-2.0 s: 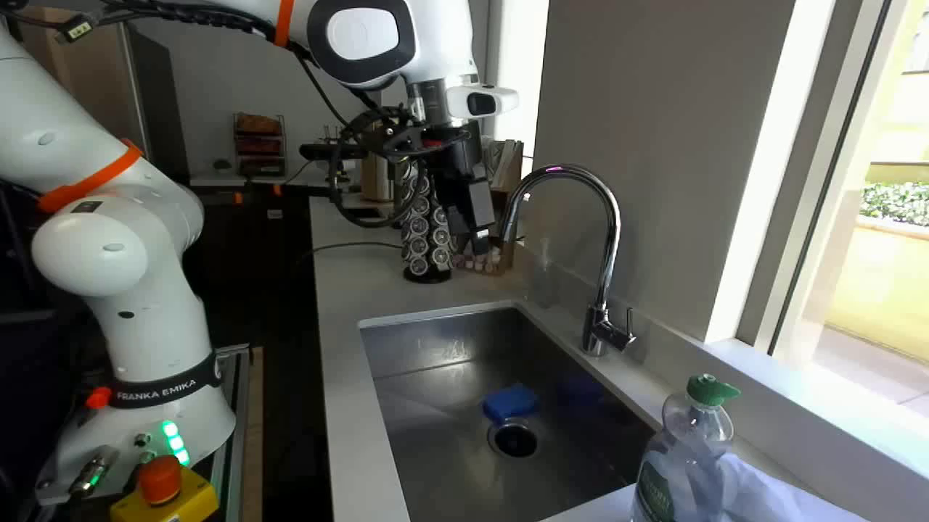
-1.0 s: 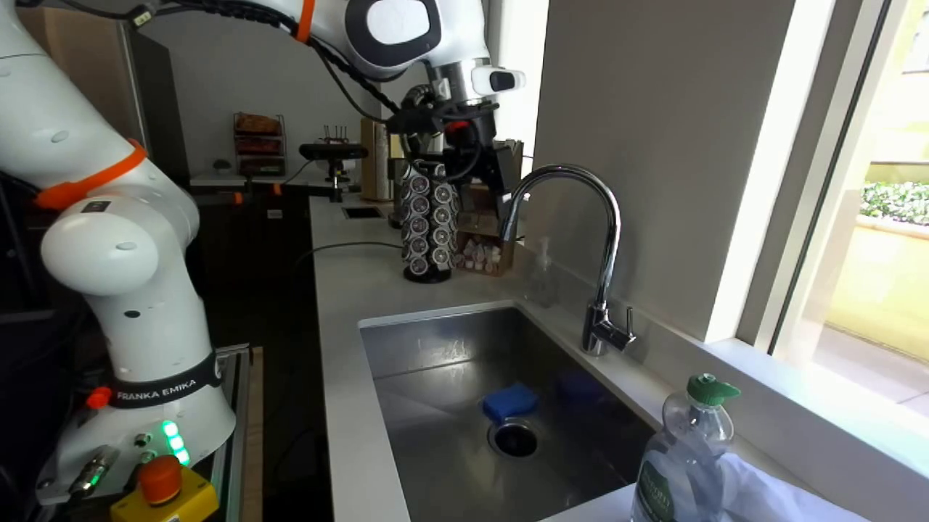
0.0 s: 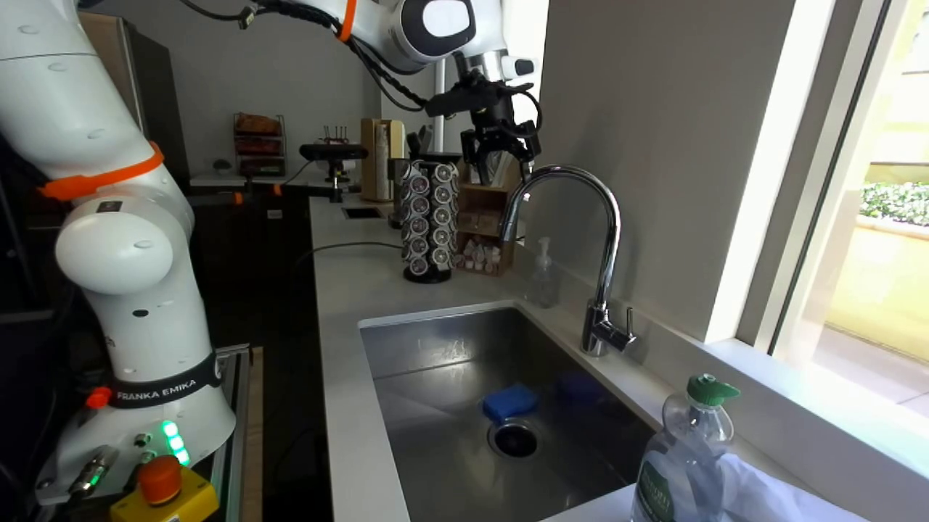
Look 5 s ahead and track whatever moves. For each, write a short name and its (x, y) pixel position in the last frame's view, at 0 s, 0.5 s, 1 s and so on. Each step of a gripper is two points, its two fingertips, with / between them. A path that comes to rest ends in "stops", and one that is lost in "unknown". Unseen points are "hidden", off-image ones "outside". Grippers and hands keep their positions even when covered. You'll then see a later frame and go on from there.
gripper: (528, 183)/(489, 186) (528, 183)/(489, 186) (512, 182)/(474, 181) (487, 186)/(451, 181) (467, 185)/(431, 179) (448, 189)/(413, 181) (439, 199)/(405, 189) (439, 197)/(405, 189) (434, 197)/(401, 191) (434, 195)/(401, 189) (434, 189)/(402, 185)

